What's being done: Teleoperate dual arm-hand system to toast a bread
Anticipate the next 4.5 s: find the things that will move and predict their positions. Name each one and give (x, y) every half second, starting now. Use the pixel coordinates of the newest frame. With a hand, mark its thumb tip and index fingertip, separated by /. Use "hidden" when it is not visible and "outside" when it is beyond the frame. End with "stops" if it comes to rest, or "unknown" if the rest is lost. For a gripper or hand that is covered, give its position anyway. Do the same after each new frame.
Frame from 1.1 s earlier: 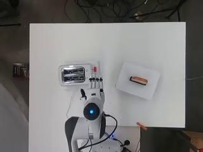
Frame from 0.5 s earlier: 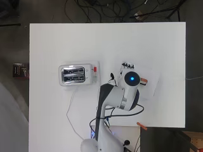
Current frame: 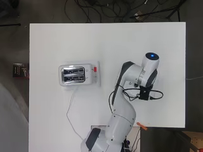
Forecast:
five-fingered robot hand: (135, 85)/(139, 73) (137, 82)/(139, 78) (115, 81)/(117, 75) (94, 79)/(94, 73) (72, 77)/(72, 71) (77, 71)/(83, 53) (91, 64)/(102, 51) (91, 68)/(101, 56) (85, 65)/(95, 51) (80, 62)/(91, 47)

